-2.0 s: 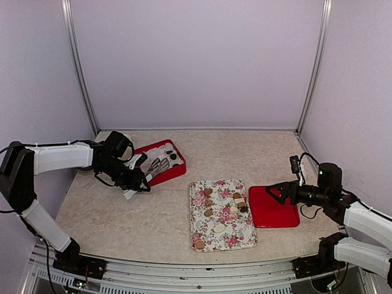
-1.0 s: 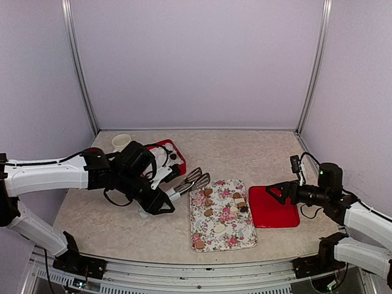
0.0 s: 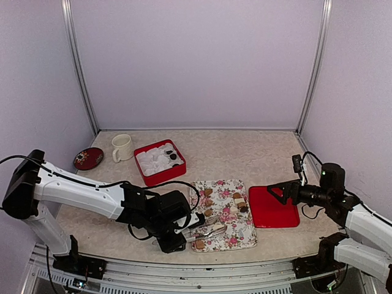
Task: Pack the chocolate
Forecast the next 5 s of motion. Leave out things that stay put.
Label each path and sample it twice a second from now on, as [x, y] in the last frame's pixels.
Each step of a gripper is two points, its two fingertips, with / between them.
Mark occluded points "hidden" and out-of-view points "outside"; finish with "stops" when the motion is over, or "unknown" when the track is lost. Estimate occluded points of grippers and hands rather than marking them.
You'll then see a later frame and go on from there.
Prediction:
metal tongs: [191, 234] [190, 236] [183, 205] [169, 185] [148, 175] [144, 170] [145, 169] [152, 159] [182, 170] [204, 205] [206, 214]
oval white chocolate: [219, 228] [218, 227] [208, 193] [189, 170] [163, 160] [157, 156] [157, 156] [157, 157] hidden [157, 157] [157, 157]
robot's left gripper: [179, 240]/[184, 249] [179, 242]/[183, 250] [178, 223]/[182, 230] [148, 175]/[153, 177] [139, 180]/[144, 180] [141, 182]/[146, 183] [141, 180]/[148, 180] [144, 174]/[151, 175] [176, 180]/[182, 185] [192, 219]/[196, 227] [196, 220]/[200, 228]

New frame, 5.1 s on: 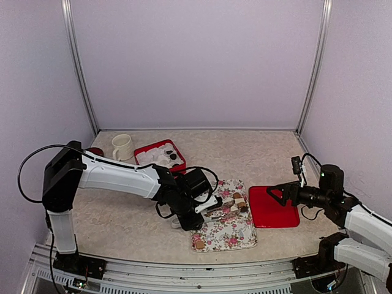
metal tongs: [206, 216] [208, 215] [203, 213] [185, 187] [164, 176] [142, 165] [139, 160] [140, 160] [143, 159] [160, 160] [175, 204]
square white chocolate: [234, 209] [234, 208] [229, 207] [208, 177] [182, 164] [155, 152] [151, 146] [151, 148] [151, 153] hidden [151, 153]
robot's left gripper: [195, 221]/[199, 229] [197, 220]/[200, 227] [191, 218]/[194, 225] [174, 197]/[178, 202] [137, 166]/[143, 167] [134, 173]/[139, 173] [136, 170]/[142, 170] [137, 171]/[143, 171] [138, 170]/[145, 170] [154, 169]/[161, 172] [165, 217]/[172, 224]

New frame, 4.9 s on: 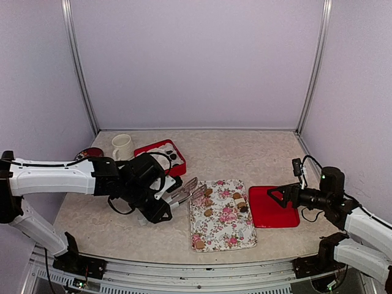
metal tongs: [174, 202] [184, 224] [182, 221] [176, 198] [146, 173] [134, 174] [133, 180] [133, 184] [134, 183] [136, 181] [152, 178]
oval brown chocolate: [208, 213] [208, 213] [206, 207] [197, 180] [161, 152] [146, 154] [146, 162] [146, 168] [147, 170] [148, 171] hidden
robot's left gripper: [163, 211]/[171, 218] [173, 232]/[180, 240] [175, 235]/[179, 240] [172, 214]/[177, 218] [144, 182]/[149, 183] [132, 185]/[137, 185] [130, 195]/[135, 194] [131, 197]/[136, 197] [132, 195]/[137, 195] [131, 194]/[138, 193] [146, 188]/[152, 190]
robot's right gripper: [268, 191]/[279, 188] [268, 191]/[278, 189] [267, 191]/[276, 189] [266, 191]/[275, 189] [262, 192]/[271, 189] [256, 194]/[266, 190] stops

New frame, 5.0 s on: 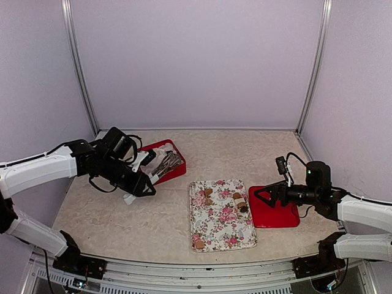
metal tongs: [153, 178] [178, 205] [184, 214] [186, 210] [180, 193] [144, 166] [131, 172] [131, 174] [132, 174] [136, 174] [164, 178]
round brown chocolate: [208, 202] [208, 202] [208, 202] [207, 199] [200, 179] [158, 147] [144, 156] [143, 159] [143, 161] [144, 169] hidden
robot's left gripper: [148, 190]/[155, 193] [170, 220]/[176, 225] [175, 224]/[180, 229] [178, 222]/[183, 226] [172, 205]/[177, 209] [141, 178]/[147, 178] [128, 182]/[134, 183] [127, 186]/[133, 186] [127, 185]/[134, 185] [128, 184]/[135, 185] [157, 188]/[163, 192]

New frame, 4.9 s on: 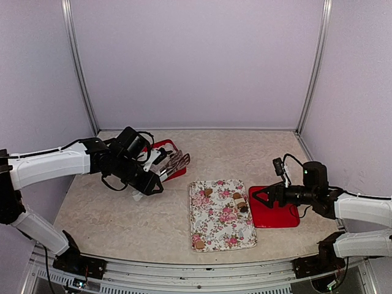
metal tongs: [162, 175] [182, 198] [186, 201] [187, 201] [180, 184] [144, 167] [128, 163] [130, 165] [131, 166] [144, 163] [170, 174]
caramel brown chocolate: [208, 192] [208, 192] [208, 192] [208, 191] [200, 171] [158, 151] [138, 146] [140, 152] [142, 157] hidden hidden
robot's left gripper: [155, 186]/[162, 190] [173, 208]/[180, 214] [177, 209]/[184, 215] [179, 211]/[184, 215] [173, 197]/[178, 200] [133, 172]/[138, 172] [126, 174]/[131, 174] [127, 178]/[133, 178] [128, 178]/[134, 178] [131, 170]/[137, 170] [167, 187]/[172, 192]

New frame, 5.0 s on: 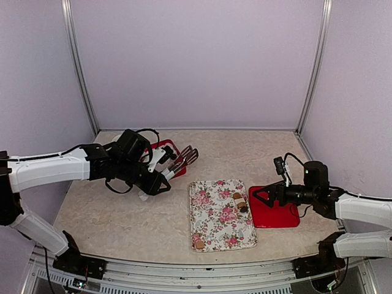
metal tongs: [169, 173] [196, 206] [203, 203] stops
red lid: [274, 207] [274, 207] [274, 207] [274, 207] [274, 207] [274, 207] [274, 207] [275, 202] [277, 193] [275, 174] [271, 162]
robot's left gripper: [164, 184]/[170, 188] [187, 214]/[192, 220] [193, 209]/[200, 217] [189, 206]/[197, 215] [186, 192]/[200, 206] [176, 179]/[194, 192] [172, 178]/[190, 188] [162, 172]/[180, 178] [161, 173]/[178, 179] [157, 176]/[173, 181] [165, 201]/[177, 211]
robot's right gripper: [253, 193]/[264, 189] [254, 192]/[265, 188] [254, 192]/[265, 188] [254, 192]/[265, 189] [264, 185]/[279, 186] [285, 185]/[301, 190] [291, 200]/[303, 203] [295, 200]/[298, 201] [303, 194]/[303, 194] [302, 169]/[303, 169] [298, 160]/[298, 161]

